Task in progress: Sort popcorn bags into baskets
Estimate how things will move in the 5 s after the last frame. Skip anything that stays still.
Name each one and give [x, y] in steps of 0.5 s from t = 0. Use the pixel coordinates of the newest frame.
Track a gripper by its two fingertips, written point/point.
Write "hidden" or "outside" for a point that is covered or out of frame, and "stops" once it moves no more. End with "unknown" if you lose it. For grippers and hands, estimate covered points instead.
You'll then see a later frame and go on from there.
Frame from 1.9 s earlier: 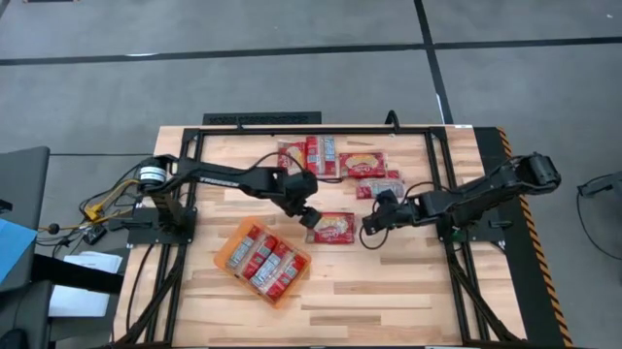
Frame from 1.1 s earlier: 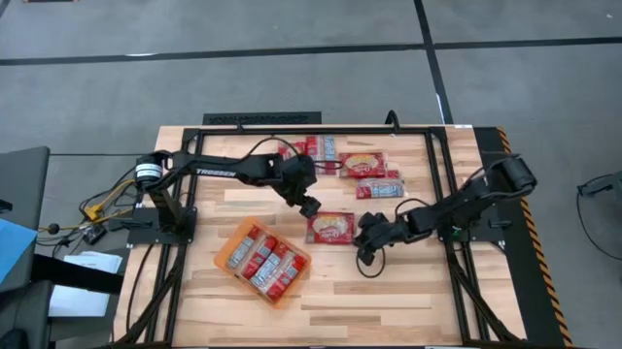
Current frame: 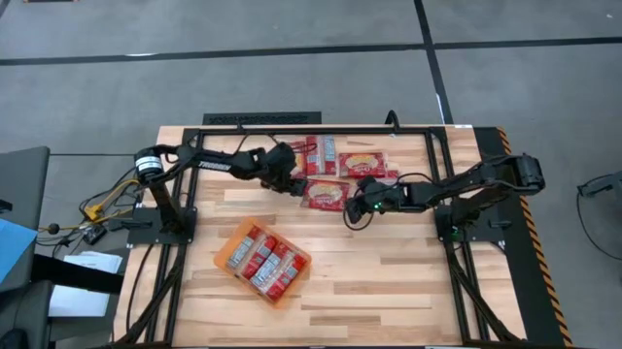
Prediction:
red popcorn bag: [325, 195] [325, 194] [324, 194] [324, 198] [313, 209] [273, 227] [249, 243] [244, 248] stops
robot's left gripper: [296, 190]/[306, 192] [297, 190]/[307, 193] [304, 197]/[314, 199] [314, 202]/[315, 202] [307, 202]/[308, 202] [262, 214]/[261, 215] [245, 229]/[244, 230] [236, 233]/[235, 233] [236, 236]/[235, 236] stops
robot's right gripper: [344, 203]/[348, 200] [347, 203]/[351, 200] [343, 205]/[347, 203] [343, 205]/[347, 202] [350, 192]/[354, 189] [359, 188]/[362, 185] [356, 195]/[360, 192] stops

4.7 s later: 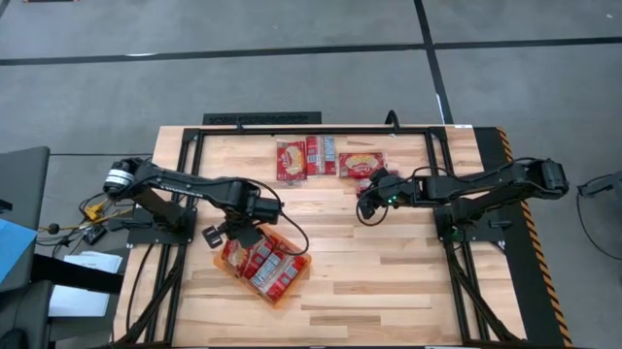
red popcorn bag: [292, 162] [292, 162] [292, 162] [292, 162] [292, 162] [292, 162] [295, 162] [294, 172] [287, 200] [276, 244] [278, 261]
robot's left gripper: [237, 236]/[236, 237] [244, 235]/[236, 240] [266, 218]/[258, 228] [281, 143]/[288, 150] [277, 151]/[288, 155] [276, 162]/[291, 163] [283, 168]/[289, 168] [290, 173]/[290, 173] [276, 195]/[276, 195] [265, 243]/[265, 243] [270, 266]/[270, 266]

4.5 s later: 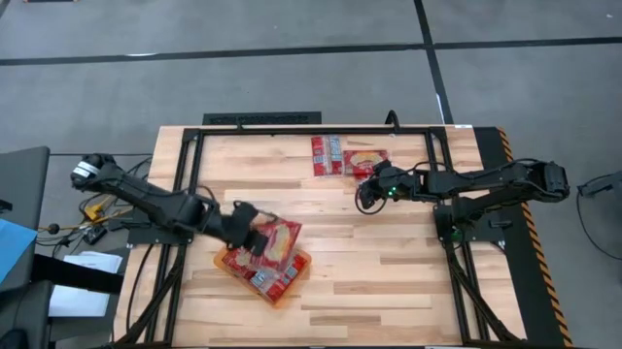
red popcorn bag: [276, 244] [278, 261] [279, 272] stops
robot's left gripper: [265, 243]/[265, 243] [270, 266]/[270, 266] [267, 265]/[270, 268] [274, 215]/[284, 221] [300, 161]/[308, 161] [297, 159]/[306, 158] [297, 167]/[307, 166] [299, 167]/[308, 166] stops
robot's right gripper: [358, 187]/[363, 184] [359, 189]/[363, 186] [360, 189]/[364, 186] [360, 183]/[365, 181] [356, 154]/[359, 152] [334, 162]/[335, 162] [318, 168]/[319, 168] [328, 146]/[328, 146] [323, 157]/[323, 157] [325, 151]/[325, 151] [332, 157]/[332, 157]

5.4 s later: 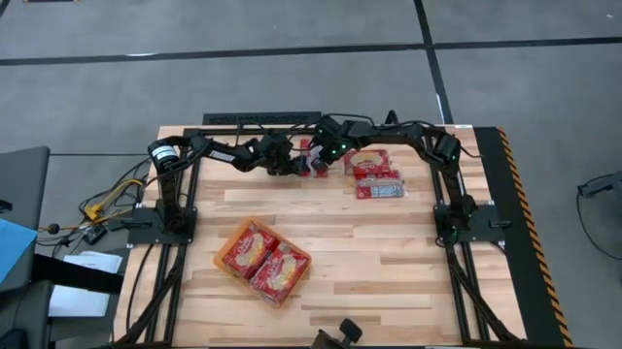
red popcorn bag with nutrition label: [314, 158] [315, 158] [305, 170] [295, 183] [283, 199] [262, 229] [250, 248] stops
robot's left gripper: [302, 171]/[311, 171] [302, 171]/[310, 171] [303, 171]/[310, 171] [310, 175]/[310, 175] [268, 212]/[268, 212] [243, 248]/[243, 249] [241, 256]/[242, 258] [235, 259]/[237, 266] [224, 263]/[228, 269] [255, 233]/[255, 233] [263, 243]/[263, 243]
robot's right gripper: [320, 161]/[320, 161] [329, 158]/[329, 158] [319, 169]/[320, 169] [327, 149]/[328, 149] [359, 125]/[360, 124] [363, 125]/[364, 125] [361, 131]/[362, 130] [361, 131]/[362, 130] [363, 138]/[363, 137] [363, 152]/[364, 151] [363, 153]/[364, 152]

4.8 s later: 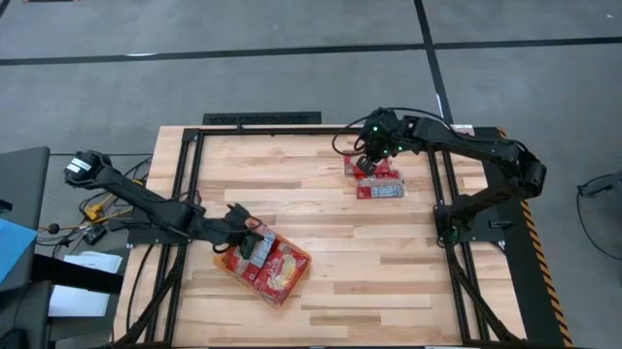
red popcorn bag: [366, 162] [366, 162] [366, 162] [364, 163] [347, 172] [325, 186] [322, 187] [323, 191] [324, 197] [294, 223] [271, 248]
red popcorn bag with nutrition label: [380, 185] [380, 185] [380, 185] [379, 188] [377, 202] [378, 207] stops
robot's left gripper: [265, 238]/[265, 238] [259, 245]/[259, 245] [265, 229]/[265, 229] [270, 189]/[276, 195] [273, 174]/[280, 180] [290, 172]/[297, 176] [297, 179]/[304, 182] [302, 187]/[311, 189] [311, 193]/[311, 193] [287, 207]/[287, 207] [267, 235]/[267, 236]
robot's right gripper: [363, 153]/[364, 152] [363, 153]/[364, 152] [380, 154]/[380, 153] [384, 157]/[384, 156] [361, 184]/[361, 184] [342, 181]/[343, 181] [337, 189]/[337, 188] [334, 190]/[334, 190] [344, 175]/[344, 175] [370, 164]/[370, 163] [365, 172]/[365, 172]

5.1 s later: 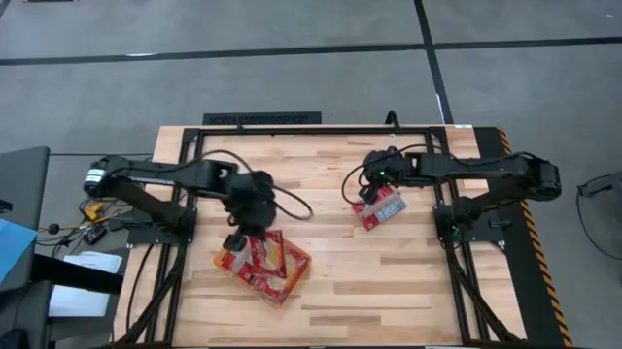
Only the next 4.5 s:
red popcorn bag: [267, 253] [271, 259] [274, 264] [277, 269] stops
red popcorn bag with nutrition label: [378, 207] [378, 207] [378, 207] [378, 207] [378, 207] [378, 207] [368, 207] [342, 211] [336, 211] [332, 211]
robot's left gripper: [267, 239]/[267, 239] [275, 254]/[275, 254] [279, 261]/[277, 263] [283, 258]/[277, 266] [290, 249]/[281, 265] [313, 216]/[309, 234] [330, 179]/[335, 189] [326, 189]/[334, 195] [316, 200]/[323, 206] [320, 210]/[327, 215]
robot's right gripper: [364, 174]/[364, 174] [367, 177]/[368, 176] [369, 179]/[371, 177] [372, 180]/[373, 178] [372, 180]/[373, 178] [385, 191]/[386, 190] [390, 205]/[391, 204] [356, 200]/[356, 200] [366, 213]/[366, 213] [352, 210]/[352, 210]

